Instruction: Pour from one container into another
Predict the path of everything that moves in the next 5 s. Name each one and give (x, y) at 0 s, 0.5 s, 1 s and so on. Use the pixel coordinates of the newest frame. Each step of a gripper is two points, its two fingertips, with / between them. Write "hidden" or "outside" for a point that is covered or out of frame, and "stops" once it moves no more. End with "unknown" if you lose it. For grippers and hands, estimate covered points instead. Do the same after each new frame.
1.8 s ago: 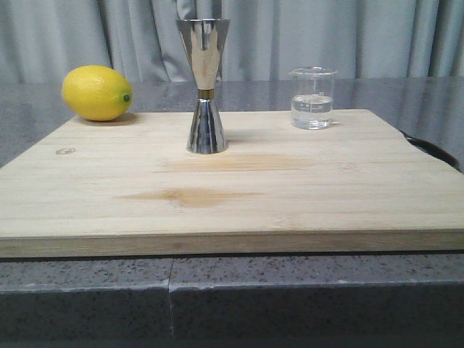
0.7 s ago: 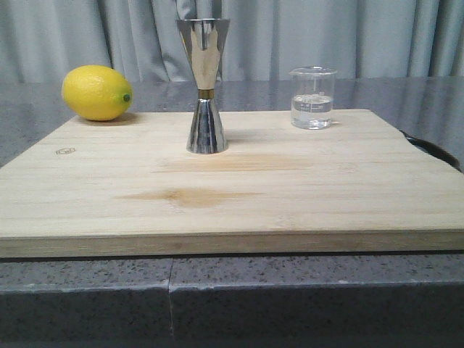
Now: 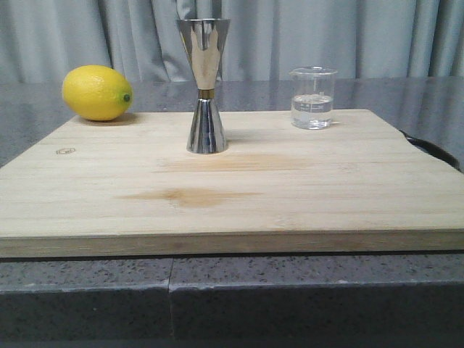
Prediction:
robot's left gripper: outside outside outside outside outside outside (29, 56)/(43, 57) (105, 83)/(108, 82) (171, 83)/(178, 88) (229, 79)/(238, 83) (243, 88)/(252, 92)

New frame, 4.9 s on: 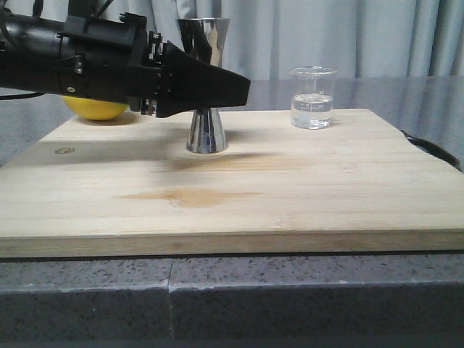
steel double-cone jigger: (205, 86) (206, 67) (207, 48) (200, 45) (198, 49) stops
small glass beaker: (312, 98) (312, 98) (312, 98) (312, 98) (312, 98) (312, 98) (312, 98) (312, 98) (312, 98) (310, 97) (322, 74)
robot's left gripper: (243, 88)/(252, 93) (245, 88)/(250, 90) (250, 56)/(254, 55) (242, 44)/(246, 43) stops
robot's right gripper: outside outside outside outside outside outside (315, 51)/(367, 44) (276, 85)/(322, 79) (274, 93)/(319, 85) (282, 93)/(312, 87) (293, 77)/(324, 71)

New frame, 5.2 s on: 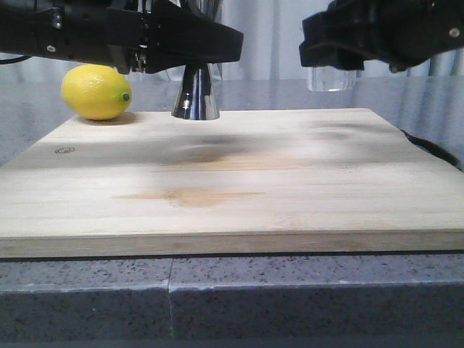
small glass beaker: (331, 59) (318, 2) hidden hidden hidden hidden hidden hidden hidden hidden hidden
robot's right gripper: (305, 49)/(337, 41) outside outside outside outside outside outside outside outside outside outside

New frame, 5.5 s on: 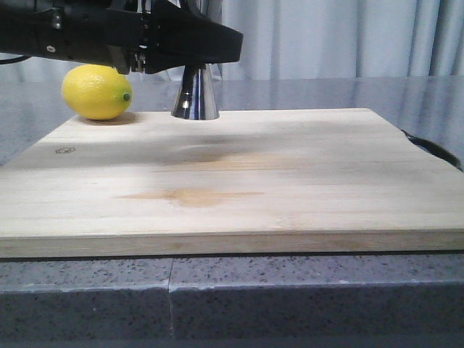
small glass beaker: hidden (365, 7) (365, 35) (360, 63) (351, 80) (343, 96) stops
robot's right gripper: outside outside (367, 28)/(393, 20) (331, 93)/(351, 84) (323, 102)/(344, 91) (339, 95)/(373, 86) (394, 30)/(442, 26) (434, 6)/outside outside outside outside

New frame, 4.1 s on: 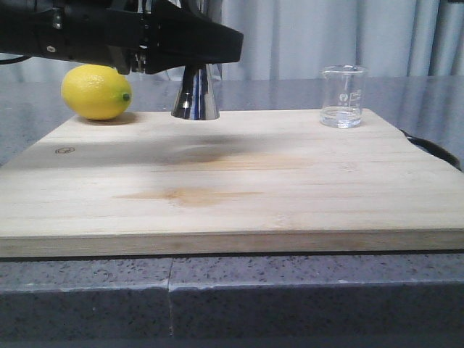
steel double-cone jigger: (198, 49) (198, 49) (198, 49) (198, 49) (207, 69) (209, 78) (208, 84) (205, 85) (202, 86) stops
robot's left gripper: (242, 47)/(246, 47) (241, 47)/(246, 47) (241, 47)/(246, 47) (241, 47)/(246, 47) (247, 73)/(251, 75) (247, 83)/(251, 85) (247, 90)/(251, 93) (247, 90)/(251, 93) (247, 93)/(251, 97) (232, 101)/(242, 112) (146, 39)/(154, 53)

